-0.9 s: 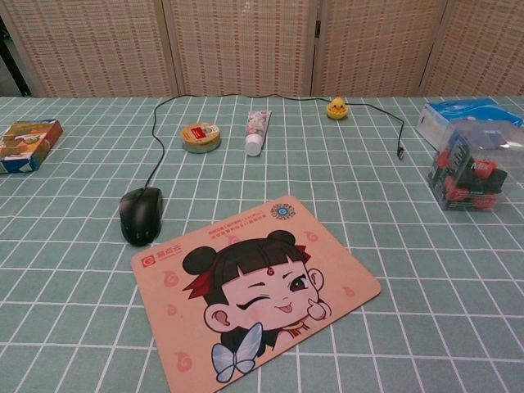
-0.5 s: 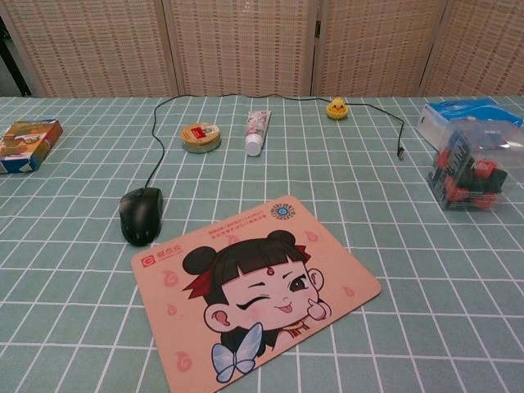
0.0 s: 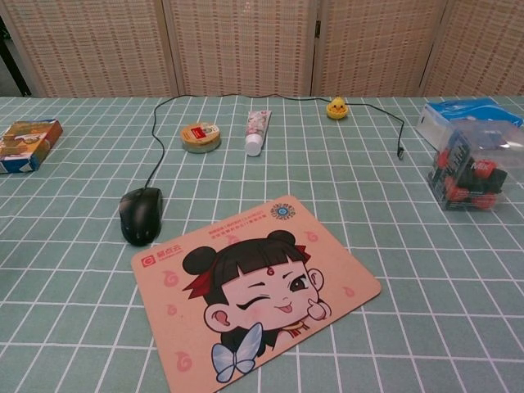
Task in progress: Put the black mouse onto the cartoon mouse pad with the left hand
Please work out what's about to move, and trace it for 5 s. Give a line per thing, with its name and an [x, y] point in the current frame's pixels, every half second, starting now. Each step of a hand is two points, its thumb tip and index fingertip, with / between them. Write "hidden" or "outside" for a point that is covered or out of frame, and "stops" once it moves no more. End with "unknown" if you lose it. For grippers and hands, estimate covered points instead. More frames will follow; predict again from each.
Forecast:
black wired mouse: [141, 215] [141, 215] [141, 215] [141, 215] [141, 215] [141, 215] [141, 215] [133, 217] [131, 215] [144, 225] [176, 249]
left silver robot hand: outside [11, 196]/[94, 128] [61, 198]/[151, 156] [93, 215]/[181, 184] [96, 216]/[183, 192] [99, 219]/[184, 197] [101, 221]/[175, 200] [104, 221]/[160, 203] [109, 219]/[157, 201] [118, 228]/[172, 209] [150, 251]/[206, 234]

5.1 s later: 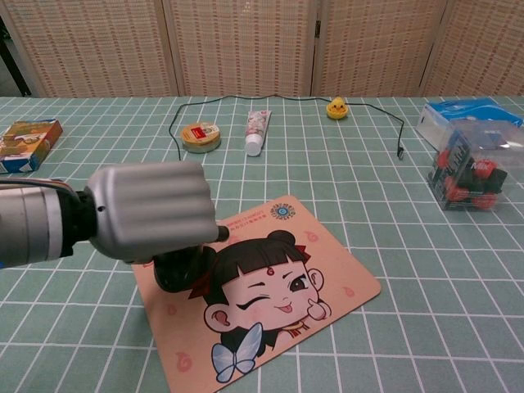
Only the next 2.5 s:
black wired mouse: [183, 254] [229, 266] [254, 278] stops
left silver robot hand: [157, 255]/[214, 239] [206, 262]/[261, 247] [217, 262]/[296, 244] [163, 249]/[256, 217] [87, 195]/[155, 144] outside

